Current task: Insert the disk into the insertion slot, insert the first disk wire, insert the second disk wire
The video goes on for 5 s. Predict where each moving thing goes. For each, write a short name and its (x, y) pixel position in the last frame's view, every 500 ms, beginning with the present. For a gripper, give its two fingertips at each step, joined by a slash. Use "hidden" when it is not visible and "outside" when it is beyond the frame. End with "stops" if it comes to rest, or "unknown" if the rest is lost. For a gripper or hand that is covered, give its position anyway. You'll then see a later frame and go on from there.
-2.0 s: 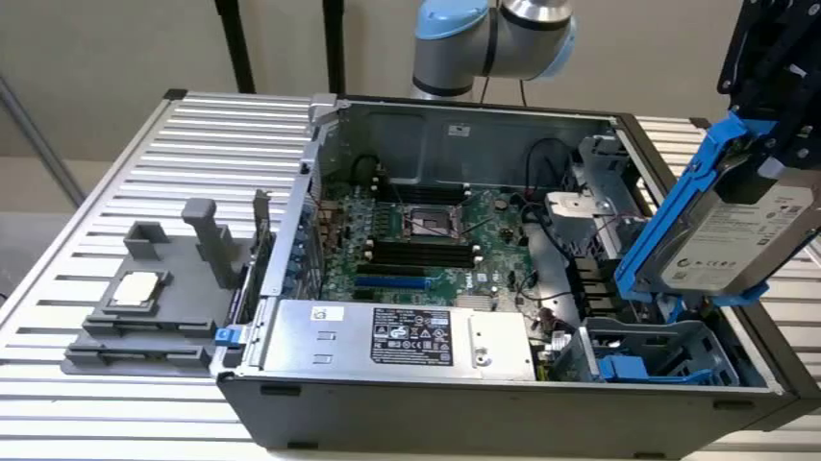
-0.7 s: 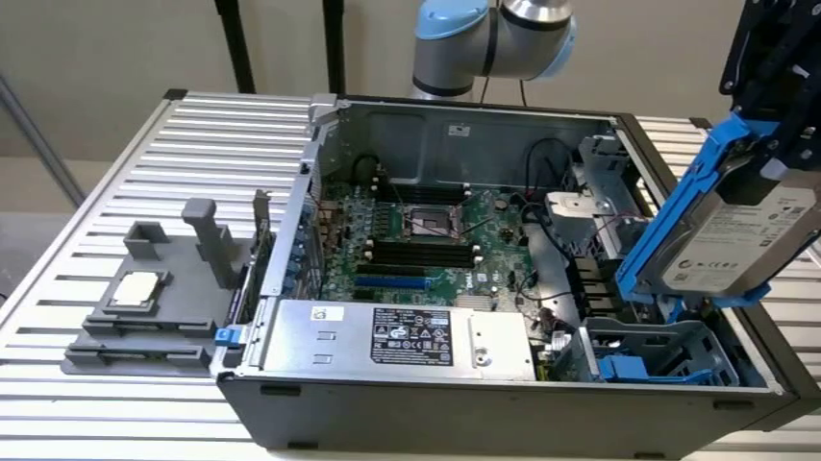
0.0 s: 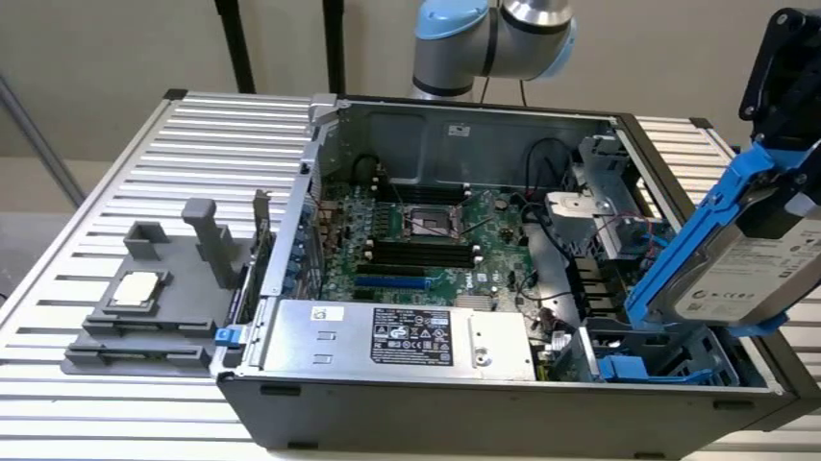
hard disk in blue caddy: (762, 248) (751, 256) (741, 261) (733, 265) (728, 269) (724, 272) (720, 276) (717, 278) (714, 280) stops
gripper: (737, 198)/(758, 225) (728, 208)/(748, 235) (717, 216)/(736, 243) (710, 220)/(728, 247) (708, 226)/(726, 254) (705, 232)/(723, 261) (701, 236)/(719, 264) (697, 238)/(714, 267) (696, 240)/(713, 269) stops

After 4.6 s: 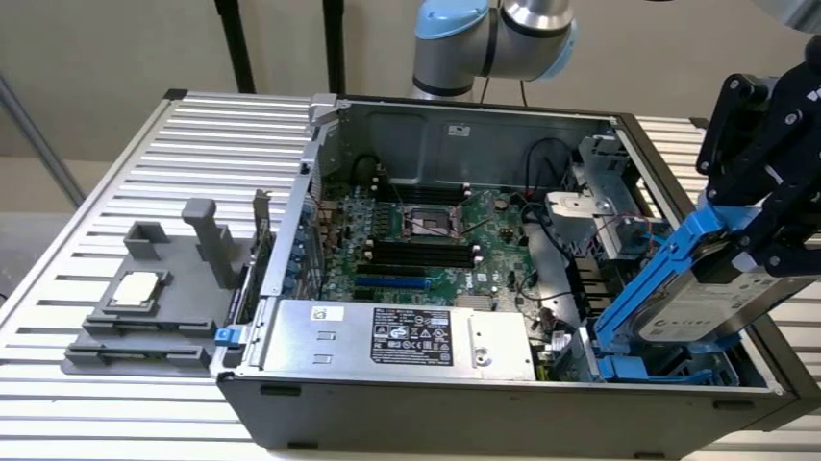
gripper: (694, 243)/(711, 272) (693, 245)/(709, 274) (691, 247)/(708, 275) (690, 248)/(707, 276) (690, 249)/(707, 277) (689, 250)/(705, 279) (687, 251)/(704, 280) (686, 252)/(702, 281) stops

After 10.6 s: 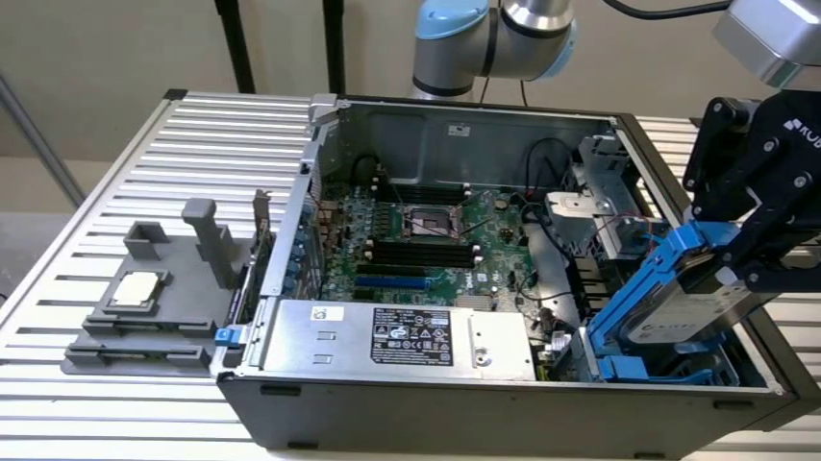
hard disk in blue caddy: (699, 291) (699, 291) (699, 291) (699, 291) (699, 291) (699, 291) (698, 292) (696, 293) (694, 295) (692, 297) (657, 332)

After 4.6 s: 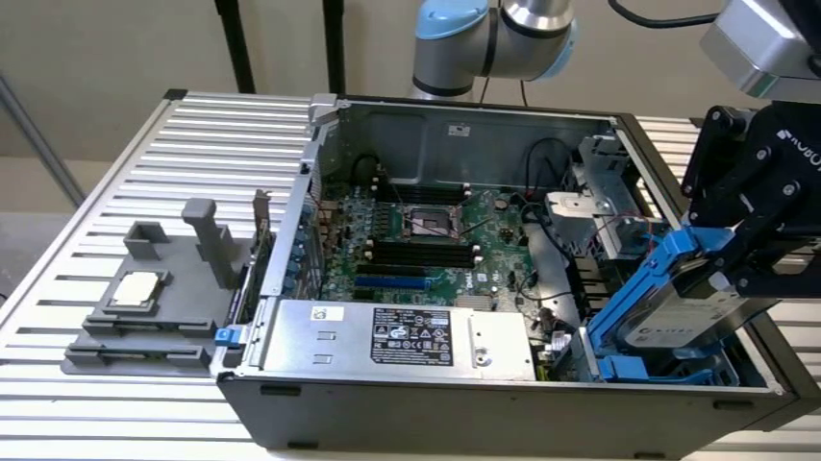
hard disk in blue caddy: (691, 297) (649, 340) (623, 366) stops
gripper: (678, 260)/(691, 287) (676, 260)/(691, 289) (674, 256)/(693, 294) (674, 256)/(693, 294) (675, 258)/(692, 293) (680, 270)/(685, 281) (682, 273)/(683, 277) (682, 273)/(683, 277) (682, 273)/(683, 277) (682, 274)/(684, 277) (701, 276)/(702, 280)

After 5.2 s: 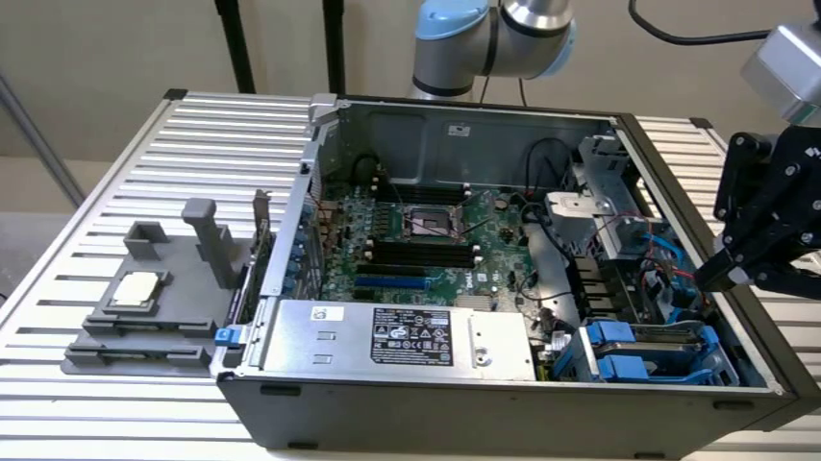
gripper: (707, 278)/(709, 282) (724, 285)/(726, 288) (728, 290)/(730, 294) (720, 296)/(722, 300) (712, 300)/(714, 304) (702, 301)/(703, 305) (691, 299)/(693, 302) (681, 290)/(683, 293) (671, 277)/(680, 293) (667, 276)/(680, 299) (674, 290)/(687, 315)

